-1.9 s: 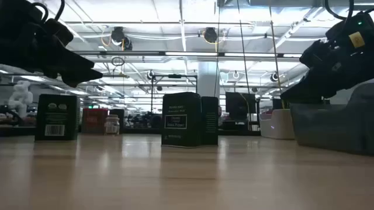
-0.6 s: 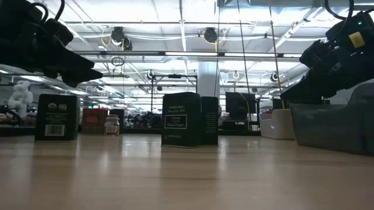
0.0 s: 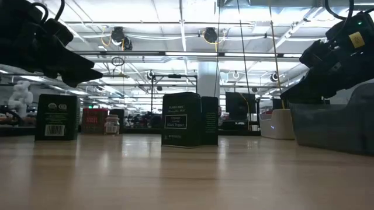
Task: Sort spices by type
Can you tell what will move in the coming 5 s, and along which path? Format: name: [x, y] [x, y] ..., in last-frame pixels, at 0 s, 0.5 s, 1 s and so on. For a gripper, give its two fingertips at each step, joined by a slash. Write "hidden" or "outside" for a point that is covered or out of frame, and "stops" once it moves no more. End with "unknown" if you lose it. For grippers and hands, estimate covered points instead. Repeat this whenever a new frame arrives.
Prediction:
robot's left gripper: [103, 78]/[94, 68] [103, 78]/[94, 68] [104, 78]/[97, 69] [105, 75]/[100, 60] [106, 70]/[101, 53] [104, 36]/[91, 12] [134, 33]/[125, 14] [175, 13]/outside [191, 61]/[174, 61] [194, 82]/[180, 81] [191, 95]/[177, 94]
robot's right gripper: [281, 97]/[281, 97] [281, 97]/[281, 97] [281, 97]/[281, 97] [271, 67]/[271, 67] outside outside [250, 25]/[250, 25] [269, 49]/[269, 49] [272, 48]/[272, 48] [268, 43]/[268, 43] [267, 42]/[267, 42]

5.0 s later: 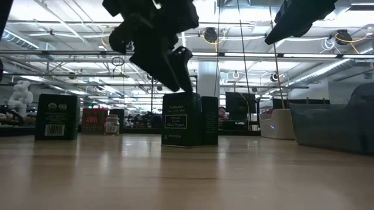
dark green black pepper tin: [182, 120] [182, 120] [180, 120] [171, 91] [171, 65] [183, 73] [188, 91] [185, 103] [182, 108] [180, 113] [180, 113]
robot's left gripper: [191, 95]/[177, 94] [189, 112]/[174, 114] [186, 112]/[179, 113] [175, 88]/[167, 87] [173, 52]/[171, 51] [184, 71]/[184, 71] [192, 85]/[192, 84] [186, 102]/[186, 102] [184, 103]/[184, 102] [182, 108]/[182, 108] [180, 109]/[181, 109]
robot's right gripper: [267, 42]/[267, 42] [265, 39]/[265, 39] [265, 40]/[265, 40] [265, 39]/[265, 39] [265, 39]/[265, 39] [263, 38]/[263, 38] [263, 42]/[263, 42] [261, 43]/[261, 43] [257, 46]/[257, 46] stops

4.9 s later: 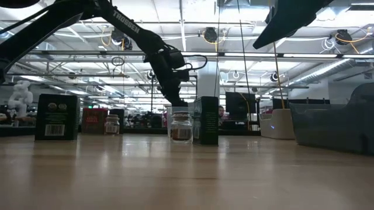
robot's left gripper: [180, 109]/[181, 109] [180, 109]/[182, 109] [180, 103]/[181, 102] [169, 73]/[168, 66] [134, 50]/[134, 39] [111, 32]/[110, 18] [96, 41]/[90, 31] [83, 69]/[75, 63] [76, 90]/[69, 85] [73, 102]/[65, 97] [78, 95]/[70, 91]
robot's right gripper: [255, 47]/[255, 47] [255, 47]/[255, 47] [255, 47]/[255, 47] [256, 47]/[256, 47] [260, 52]/[260, 52] [257, 51]/[257, 51] [245, 51]/[245, 51] [230, 25]/[230, 25] [243, 36]/[243, 36] stops

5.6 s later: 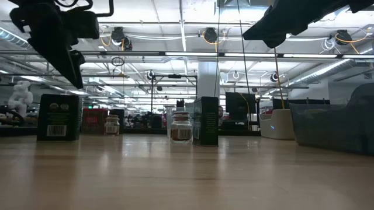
dark green black pepper tin: [59, 118] [59, 118] [59, 118] [59, 118] [80, 91] [138, 56] [167, 70] [175, 88] [179, 103] [181, 110] [180, 115]
robot's left gripper: [82, 90]/[74, 82] [77, 98]/[68, 92] [72, 109]/[62, 105] [69, 116]/[60, 114] [77, 94]/[72, 92] [147, 46]/[147, 44] [168, 71]/[169, 70] [185, 83]/[186, 82] [184, 103]/[185, 103] [181, 108]/[182, 108] [181, 112]/[182, 112]
robot's right gripper: [245, 36]/[245, 36] [245, 37]/[245, 37] [246, 38]/[246, 38] [246, 39]/[246, 39] [246, 39]/[246, 39] [239, 44]/[239, 44] [232, 65]/[232, 65] [230, 79]/[230, 79] stops

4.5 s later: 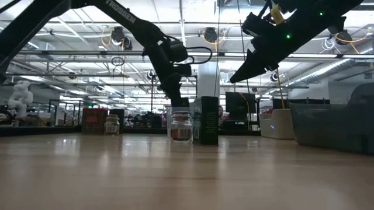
dark green black pepper tin: [181, 110] [180, 115] [179, 118] stops
robot's left gripper: [181, 108]/[182, 108] [181, 112]/[182, 112] [180, 111]/[182, 113] [180, 111]/[182, 113] [175, 89]/[177, 91] [139, 56]/[141, 52] [116, 43]/[113, 34] [97, 28]/[84, 8] outside outside outside
robot's right gripper: [231, 82]/[231, 82] [231, 82]/[231, 82] [231, 82]/[231, 82] [232, 82]/[232, 82] [231, 82]/[231, 82] [231, 83]/[231, 83] [231, 83]/[231, 83] [231, 83]/[231, 83] [226, 75]/[226, 75] [220, 40]/[220, 40] [220, 40]/[220, 40]

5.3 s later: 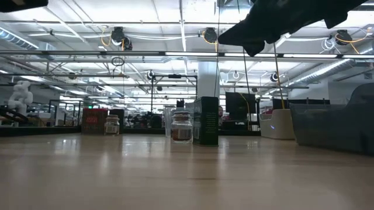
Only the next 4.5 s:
dark green black pepper tin: hidden hidden hidden hidden hidden [7, 68] [104, 59] [175, 65] [182, 93] [183, 102]
robot's left gripper: outside outside outside outside outside outside [137, 48]/[127, 44] [180, 57]/[179, 57] [183, 91]/[183, 90] [183, 97]/[183, 97]
robot's right gripper: [220, 40]/[220, 40] [220, 40]/[220, 40] [220, 41]/[220, 41] [220, 41]/[220, 41] [220, 41]/[220, 41] [221, 43]/[221, 43] [224, 50]/[224, 50] [224, 55]/[224, 55] [227, 62]/[227, 62] [227, 66]/[227, 66]

